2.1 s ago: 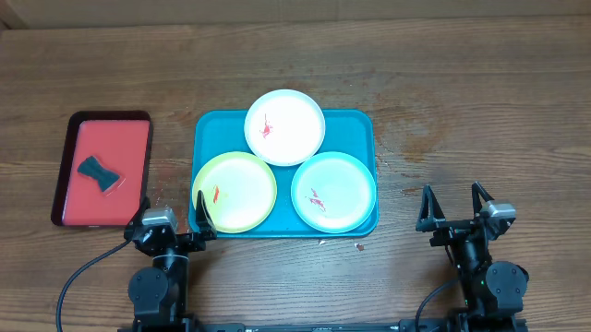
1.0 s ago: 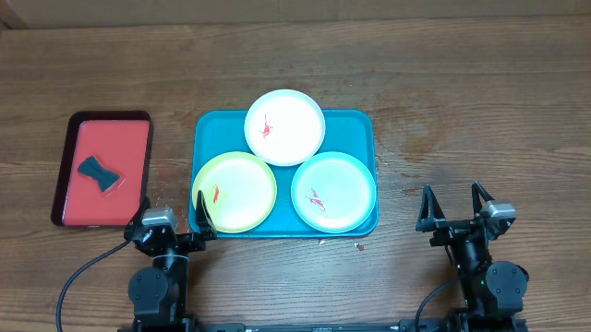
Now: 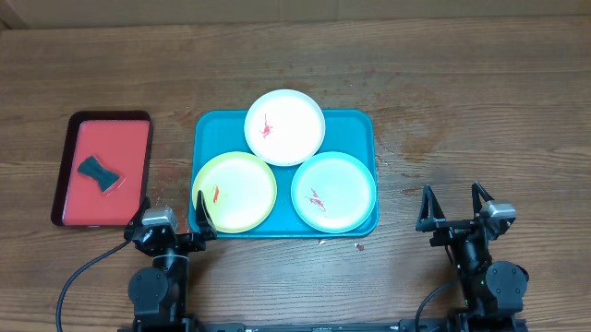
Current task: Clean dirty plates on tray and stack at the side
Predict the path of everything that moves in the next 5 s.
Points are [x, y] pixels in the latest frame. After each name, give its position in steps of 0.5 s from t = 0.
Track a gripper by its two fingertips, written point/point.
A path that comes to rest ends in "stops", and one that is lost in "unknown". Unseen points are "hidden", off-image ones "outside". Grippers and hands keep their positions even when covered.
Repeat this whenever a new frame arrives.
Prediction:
robot's left gripper: [149, 199]/[198, 193] [149, 199]/[198, 193] [149, 199]/[198, 193] [149, 199]/[198, 193] [149, 199]/[198, 193] [149, 199]/[198, 193] [149, 199]/[198, 193] [149, 199]/[198, 193] [148, 198]/[197, 192] [154, 185]/[212, 207] [147, 157]/[208, 168]
robot's right gripper: [426, 186]/[473, 183] [426, 186]/[473, 183] [426, 186]/[473, 183] [426, 186]/[473, 183] [426, 186]/[473, 183] [426, 186]/[473, 183] [426, 186]/[473, 183] [426, 186]/[473, 183] [406, 198]/[437, 181] [455, 216]/[474, 178] [459, 157]/[508, 149]

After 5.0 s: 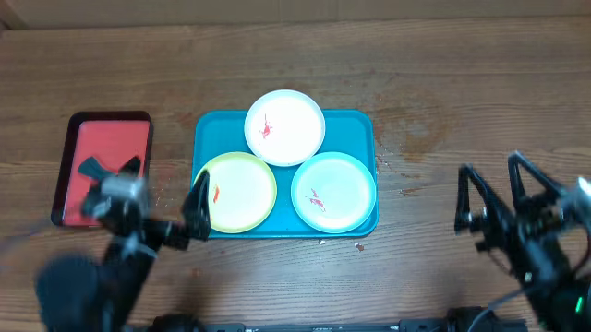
robot's left gripper: [147, 157]/[208, 168] [145, 112]/[196, 106] [77, 145]/[118, 114] [87, 159]/[123, 130] [70, 163]/[107, 134] [70, 164]/[108, 134] [72, 165]/[108, 137] [84, 181]/[115, 158] [92, 191]/[122, 169] [89, 183]/[115, 163] [89, 187]/[103, 174]
robot's right gripper: [459, 157]/[508, 149] [400, 104]/[440, 105] [312, 106]/[352, 104] [270, 147]/[300, 143] [267, 157]/[287, 154] [260, 178]/[279, 174] [260, 182]/[279, 177] [264, 185]/[279, 181] [263, 187]/[284, 182] [260, 189]/[289, 182] [256, 190]/[292, 181]

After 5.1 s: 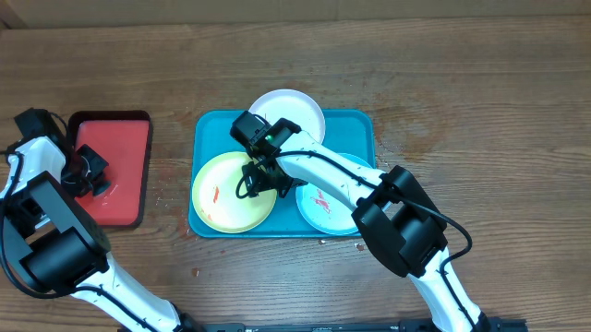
green and pink sponge: [93, 179] [88, 172] [66, 143] [78, 150] [90, 158] [96, 157] [104, 139] [155, 142] [206, 162] [230, 184] [232, 187]
robot's left gripper: [94, 183]/[98, 179] [88, 176]/[88, 176] [69, 143]/[69, 143] [90, 162]/[90, 162] [97, 158]/[97, 157] [74, 133]/[74, 133] [109, 141]/[109, 140] [159, 140]/[159, 140] [230, 164]/[230, 164] [228, 183]/[240, 180] [230, 184]/[236, 182]
robot's right gripper: [258, 189]/[292, 181] [258, 188]/[291, 180] [255, 186]/[288, 178] [253, 185]/[285, 178] [253, 185]/[285, 178] [254, 185]/[283, 178] [268, 183]/[273, 182] [272, 183]/[272, 183] [276, 180]/[276, 180] [279, 177]/[280, 177] [279, 177]/[280, 177]

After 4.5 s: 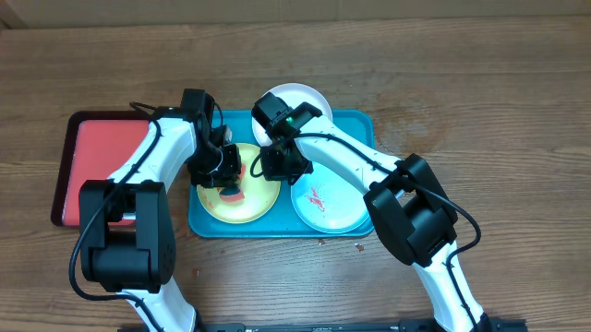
green and pink sponge: [230, 184] [232, 187] [234, 189] [236, 185] [239, 179] [229, 182] [236, 175] [234, 181] [232, 190] [244, 198] [239, 188]
robot's left gripper: [228, 183]/[240, 180] [230, 184]/[236, 182] [237, 185]/[238, 185] [201, 184]/[201, 184] [238, 171]/[238, 171] [225, 178]/[225, 178] [231, 166]/[231, 166] [249, 178]/[249, 178] [213, 189]/[213, 189] [243, 195]/[243, 195] [209, 197]/[209, 197]

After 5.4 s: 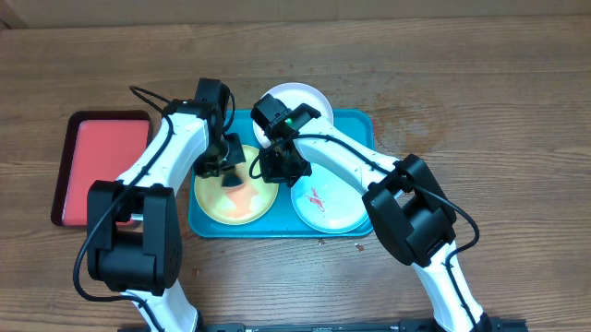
green and pink sponge: [232, 175] [211, 167] [191, 159] [170, 150] [140, 166] [111, 181] stops
yellow plate: [236, 184] [239, 184] [241, 183] [243, 182] [247, 157] [251, 132] [250, 134] [252, 138] [289, 133] [397, 102] [440, 120]
robot's left gripper: [228, 168]/[228, 168] [244, 172]/[244, 172] [199, 185]/[199, 185] [159, 146]/[160, 146] [105, 175]/[106, 175] stops
robot's right gripper: [278, 179]/[278, 179] [278, 179]/[278, 179] [278, 179]/[278, 179] [284, 173]/[284, 173] [282, 151]/[282, 151] [285, 123]/[285, 123] [271, 124]/[271, 124] [266, 131]/[266, 130] [330, 111]/[330, 111] [446, 111]/[446, 111] [467, 120]/[484, 131]

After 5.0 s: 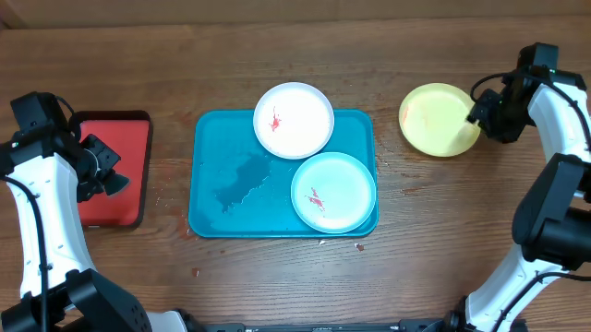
green and pink sponge: [112, 180] [114, 179] [117, 178] [117, 177] [117, 176] [119, 175] [129, 168] [179, 145] [198, 146] [207, 154] [215, 162]
white plate: [294, 120] [294, 120] [294, 120] [288, 124] [253, 166] [243, 178] [242, 179] [240, 173] stops
robot's left gripper: [105, 174]/[105, 174] [107, 173]/[107, 172] [111, 172]/[111, 171] [111, 171]/[111, 171] [110, 170]/[110, 170] [113, 169]/[113, 168] [119, 165]/[119, 165] [173, 144]/[174, 144] [230, 144]/[230, 144] [235, 164]/[236, 164] [213, 157]/[213, 157]
robot's right gripper: [467, 120]/[484, 131] [366, 97]/[392, 99] [315, 110]/[339, 101] [325, 110]/[328, 109] [289, 148]/[290, 148] [271, 155]/[282, 150] [277, 159]/[277, 159] [281, 167]/[281, 167] stops

